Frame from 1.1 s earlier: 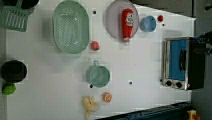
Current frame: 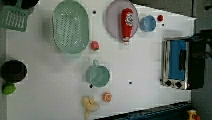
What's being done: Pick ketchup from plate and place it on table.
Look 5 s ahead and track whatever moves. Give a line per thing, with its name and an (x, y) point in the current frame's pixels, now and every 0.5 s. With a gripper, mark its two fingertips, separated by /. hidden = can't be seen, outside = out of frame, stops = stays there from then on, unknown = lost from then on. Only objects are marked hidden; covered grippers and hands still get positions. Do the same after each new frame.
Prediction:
red plush ketchup bottle: (127, 25) (127, 25) (127, 25) (127, 24) (127, 23) (128, 22) (135, 22) (161, 25) (177, 39) (166, 52) (146, 62)
black two-finger gripper: (183, 41)/(192, 56) (157, 36)/(167, 47) (137, 30)/(148, 36) (127, 27)/(138, 31) (124, 27)/(133, 29) (123, 26)/(130, 28) (130, 25)/(137, 27) (155, 28)/(162, 31) (172, 42)/(178, 45) (161, 54)/(168, 57) (142, 64)/(149, 66)

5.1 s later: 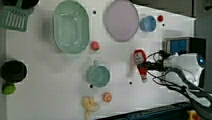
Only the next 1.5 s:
black two-finger gripper: (137, 66)/(144, 68) (139, 65)/(149, 69) (178, 52)/(187, 62) outside

